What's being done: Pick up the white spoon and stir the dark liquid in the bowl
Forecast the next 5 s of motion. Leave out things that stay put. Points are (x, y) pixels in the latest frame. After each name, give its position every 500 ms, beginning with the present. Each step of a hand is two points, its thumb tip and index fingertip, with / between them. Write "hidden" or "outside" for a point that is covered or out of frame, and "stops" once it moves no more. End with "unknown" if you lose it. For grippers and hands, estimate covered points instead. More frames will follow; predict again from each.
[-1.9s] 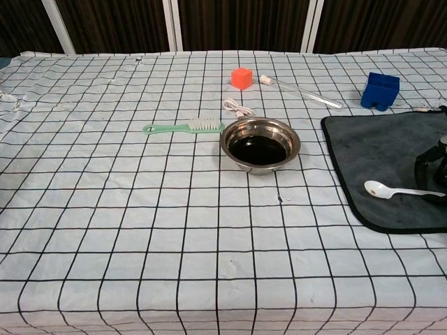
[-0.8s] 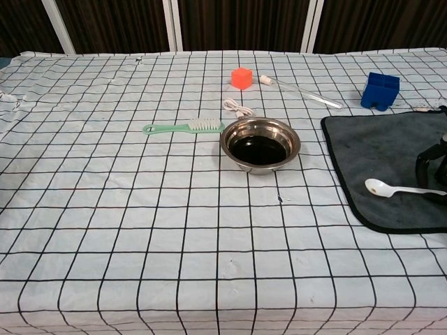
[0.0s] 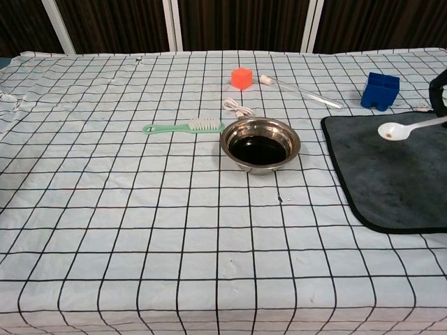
white plastic spoon: (413, 126) (372, 91) (309, 72) (280, 84) (275, 102) (277, 121) (271, 137) (265, 139) (268, 130) (283, 125) (276, 142)
robot hand: (445, 124)/(440, 113) (400, 83)/(390, 73) (333, 62)/(326, 49) (303, 71)/(297, 60) (298, 87)/(292, 77) (300, 105)/(294, 96) (293, 121)/(287, 113) (286, 124)/(280, 116) (288, 116)/(282, 108) (303, 109)/(296, 101) (296, 125)/(290, 118)

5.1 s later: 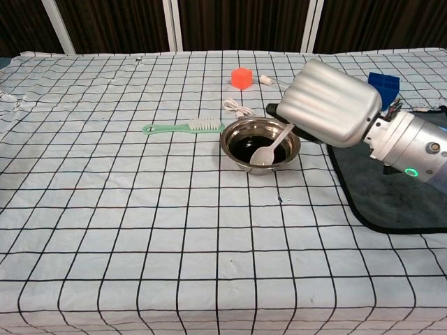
white plastic spoon: (273, 146) (257, 147) (263, 132) (277, 133) (263, 154) (257, 149) (267, 142) (270, 149) (259, 152) (251, 145) (260, 132)
steel bowl of dark liquid: (260, 145) (258, 147) (257, 148) (257, 148) (256, 148) (254, 151) (255, 151) (255, 151) (254, 151) (252, 152) (251, 153)
robot hand: (293, 130)/(287, 122) (277, 135)/(270, 127) (281, 119)/(275, 112) (297, 117)/(290, 110) (285, 141)/(277, 133) (279, 138)/(272, 130) (287, 129)/(281, 121) (292, 135)/(285, 127) (280, 139)/(273, 131) (272, 132)/(266, 124) (282, 119)/(276, 111)

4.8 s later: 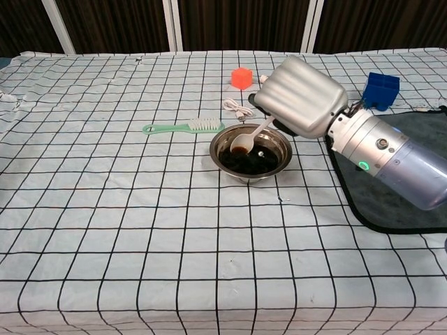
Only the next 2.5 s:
white plastic spoon: (253, 135) (270, 127) (266, 144) (261, 157) (255, 155) (254, 154)
robot hand: (275, 123)/(268, 114) (293, 114)/(288, 105) (295, 131)/(270, 106) (302, 138)/(258, 94) (326, 110)/(272, 44) outside

